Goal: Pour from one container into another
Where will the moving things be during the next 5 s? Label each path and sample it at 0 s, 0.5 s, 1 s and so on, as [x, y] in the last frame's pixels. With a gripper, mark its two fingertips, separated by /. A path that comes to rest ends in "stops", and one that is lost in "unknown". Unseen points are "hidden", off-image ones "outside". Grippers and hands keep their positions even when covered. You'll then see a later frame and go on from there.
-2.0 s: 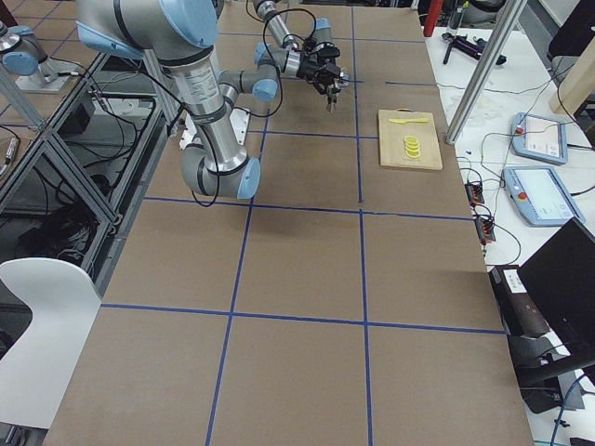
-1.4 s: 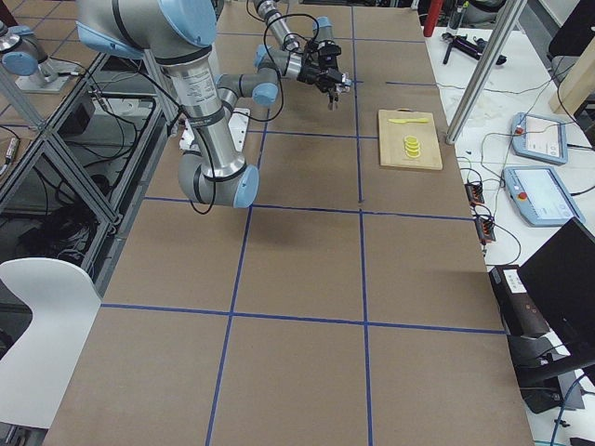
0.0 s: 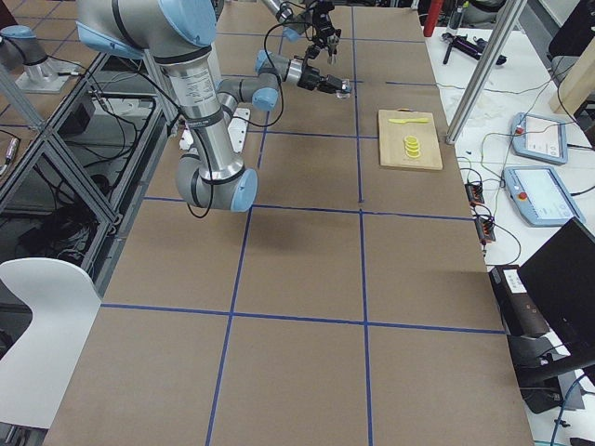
steel jigger: [332, 50] [324, 31] [321, 23] [318, 22] [315, 30] [310, 38] [309, 39] [308, 41] [307, 44] [307, 47] [306, 50]
robot's left gripper: [336, 61]/[332, 62] [325, 41]/[322, 42] [322, 28]/[318, 29] [320, 29]/[317, 30] [317, 37]/[314, 37] [311, 47]/[308, 47] [310, 45]/[308, 46] [313, 42]/[311, 44] [312, 45]/[311, 47] [310, 50]/[308, 52] [308, 55]/[306, 56]

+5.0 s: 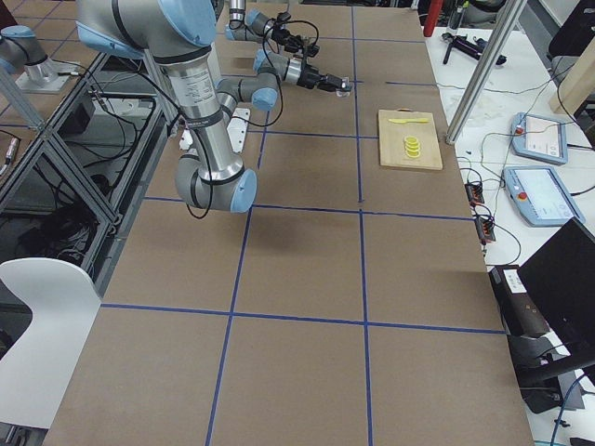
steel jigger: [306, 50] [307, 52] [308, 53] [311, 57] [312, 59] [313, 60] stops
robot's left gripper: [308, 55]/[306, 57] [307, 58]/[306, 60] [310, 58]/[308, 60] [316, 63]/[314, 65] [318, 66]/[316, 67] stops

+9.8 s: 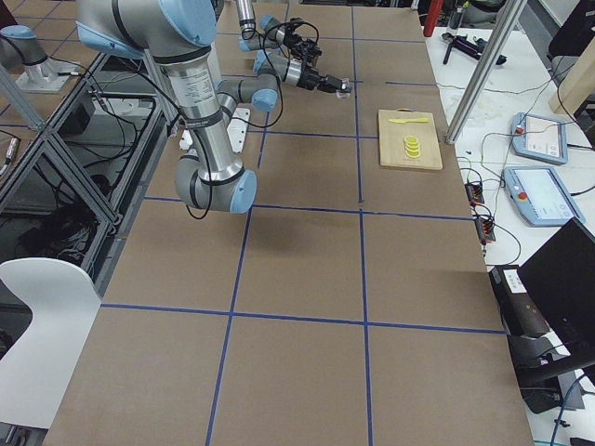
small clear glass cup: [343, 88] [343, 88] [343, 88] [343, 88] [343, 88] [343, 88] [343, 88] [343, 88] [343, 93] [340, 114] [337, 136]
robot's left gripper: [319, 58]/[310, 65] [321, 53]/[312, 60] [328, 41]/[316, 49] [348, 24]/[335, 35] [362, 7]/[350, 19] outside/[353, 10] [356, 0]/[350, 11] [337, 5]/[336, 13] outside/[335, 3] outside/[339, 0] outside/[340, 0]
robot's right gripper: [347, 93]/[351, 91] [347, 93]/[351, 91] [347, 93]/[351, 91] [347, 93]/[351, 91] [347, 93]/[351, 91] [347, 93]/[351, 91] [347, 93]/[351, 91] [346, 93]/[350, 91] [346, 95]/[350, 93] [344, 108]/[348, 108] [342, 129]/[345, 132]

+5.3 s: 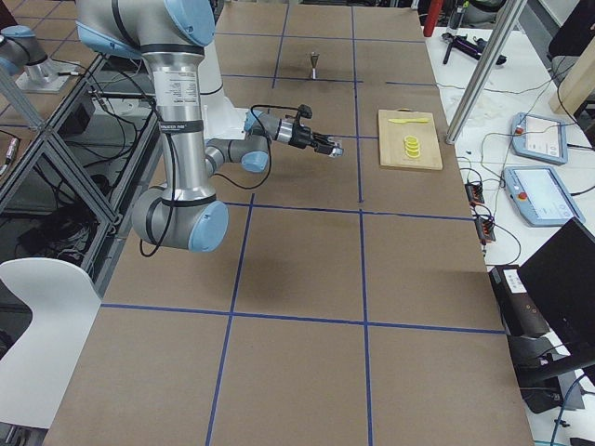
small clear glass cup: [336, 149] [331, 164] [325, 182] [320, 191] [316, 196] [313, 200] [312, 204] [310, 207] stops
robot's right gripper: [341, 143]/[343, 148] [338, 162]/[339, 169] [331, 178]/[331, 187] [329, 192]/[329, 201] [324, 193]/[324, 202] [322, 198]/[321, 207] [320, 200]/[320, 210] [320, 205]/[319, 214] [319, 205]/[318, 215] [318, 201]/[316, 215] [317, 197]/[315, 215]

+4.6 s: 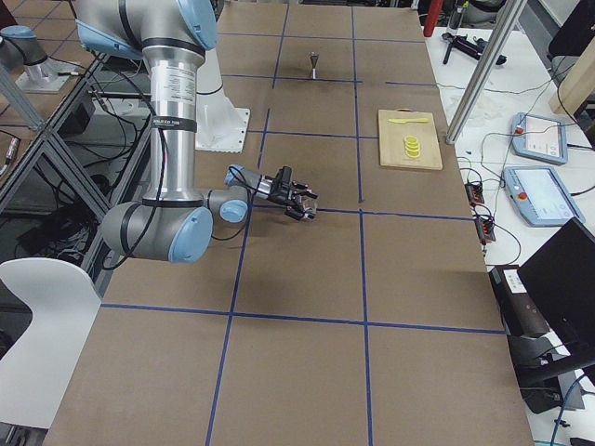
robot's left gripper: outside outside outside outside outside outside outside outside outside outside outside/[327, 1]
robot's right gripper: [318, 200]/[316, 216] [317, 197]/[315, 215] [319, 195]/[317, 213] [321, 184]/[319, 201] [333, 174]/[333, 191] [356, 183]/[359, 200] [372, 216]/[379, 237] [368, 268]/[380, 297] [346, 306]/[355, 339] [319, 326]/[322, 361] [304, 331]/[306, 367]

